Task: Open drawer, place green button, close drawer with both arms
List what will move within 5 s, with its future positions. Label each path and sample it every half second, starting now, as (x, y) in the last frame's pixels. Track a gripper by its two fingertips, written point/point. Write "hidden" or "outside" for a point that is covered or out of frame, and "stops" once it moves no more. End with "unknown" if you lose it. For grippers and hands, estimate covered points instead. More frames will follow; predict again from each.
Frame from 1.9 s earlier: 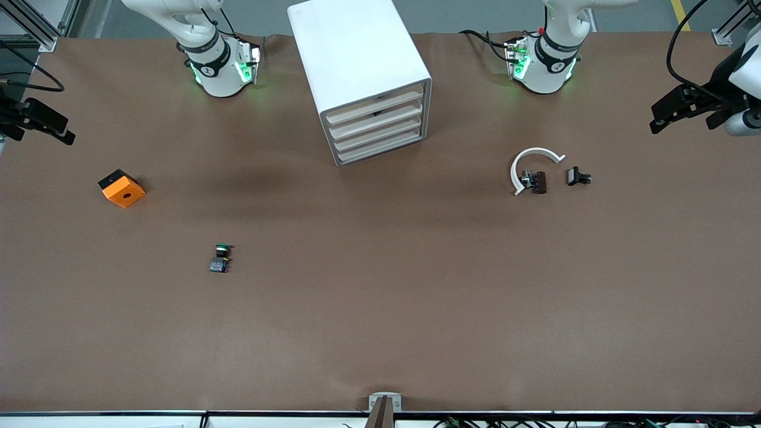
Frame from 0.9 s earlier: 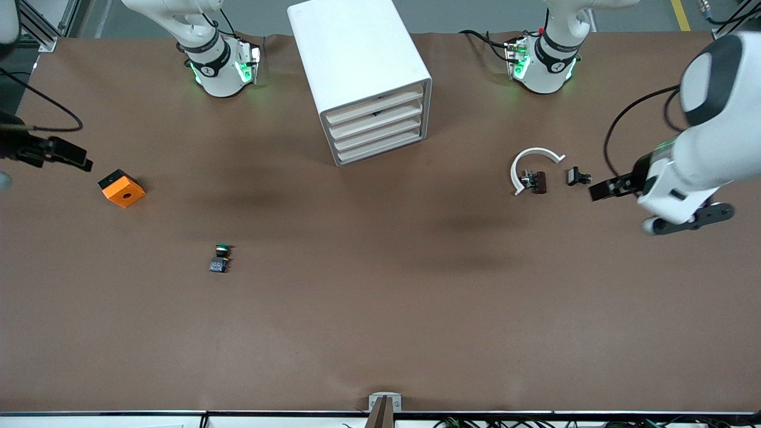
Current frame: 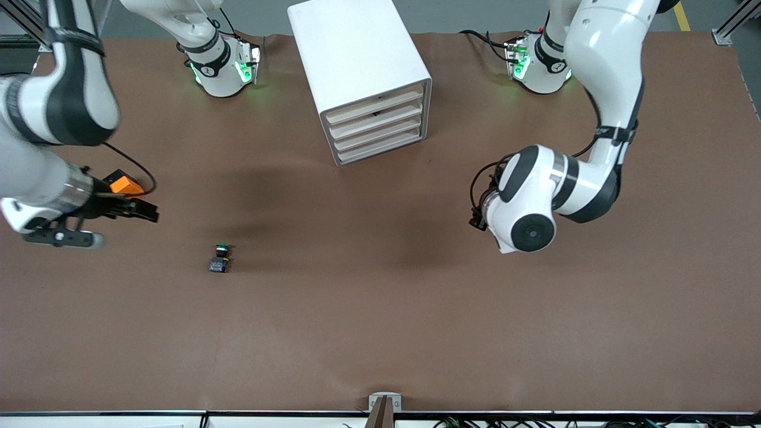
green push button: (221, 258) (221, 258) (221, 258) (221, 258) (222, 258) (222, 258) (223, 260) (237, 257) (290, 232) (357, 198) (388, 176)
white drawer: (370, 112) (370, 112) (370, 112) (370, 112) (370, 112) (370, 112) (376, 127) (386, 149) stops
robot's left gripper: (474, 208)/(490, 178) (448, 203)/(458, 174) (414, 186)/(420, 158) (392, 163)/(390, 142) (388, 148)/(385, 130) (383, 134)/(382, 127) (389, 146)/(388, 143) (404, 180)/(403, 175) (426, 209)/(421, 188) (475, 233)/(473, 199) (528, 247)/(543, 209)
robot's right gripper: (118, 215)/(156, 218) (172, 233)/(206, 237) (200, 254)/(231, 257) (206, 262)/(236, 265) (204, 262)/(233, 266) (216, 264)/(228, 266) (214, 269)/(227, 271) (226, 264)/(239, 268) (281, 234)/(293, 242) (346, 195)/(357, 205) (377, 171)/(387, 181)

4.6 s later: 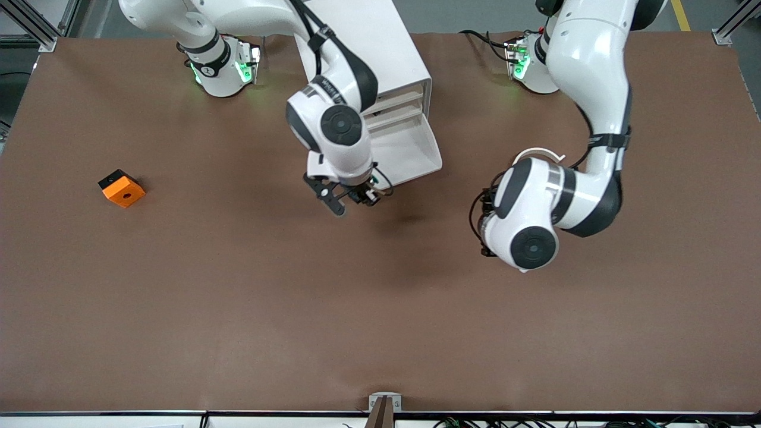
green push button: (367, 191) (392, 172) (397, 169) (397, 166) (397, 166) (397, 166) (397, 166) (397, 166) (397, 166) (397, 166) (388, 153)
robot's left gripper: (482, 236)/(483, 201) (538, 247)/(554, 209) (568, 234)/(593, 199) (571, 217)/(603, 189) (567, 209)/(603, 190) (536, 205)/(572, 193) (510, 211)/(544, 201) (473, 219)/(505, 209) (446, 217)/(475, 205) (419, 195)/(448, 185) (398, 175)/(427, 167)
robot's right gripper: (354, 189)/(364, 199) (381, 171)/(390, 180) (382, 169)/(392, 179) (387, 165)/(396, 173) (387, 166)/(397, 174) (383, 164)/(400, 178) (386, 159)/(410, 179) (338, 186)/(368, 202) (237, 215)/(272, 228) (135, 207)/(175, 215) (76, 199)/(119, 203)

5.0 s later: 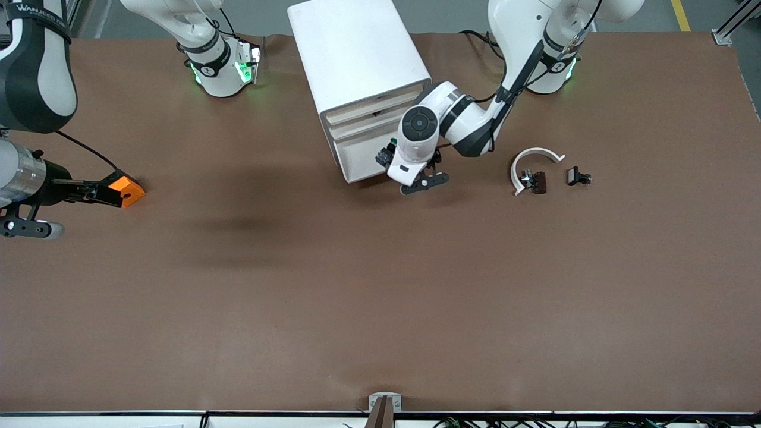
white drawer: (380, 138) (371, 115) stops
robot's left gripper: (397, 174)/(426, 166) (380, 154)/(407, 143) (375, 149)/(400, 136) (401, 201)/(427, 184) (464, 234)/(493, 215) (541, 234)/(570, 207) (581, 223)/(618, 199) (625, 191)/(674, 178) (638, 177)/(690, 169) (627, 154)/(677, 148) (644, 150)/(696, 147)
robot's right gripper: (76, 198)/(119, 202) (55, 191)/(100, 196) (38, 185)/(82, 192) (27, 179)/(73, 185) (19, 161)/(64, 168) (12, 144)/(58, 151) (21, 139)/(67, 146) (20, 134)/(66, 141) (23, 127)/(68, 133) stops

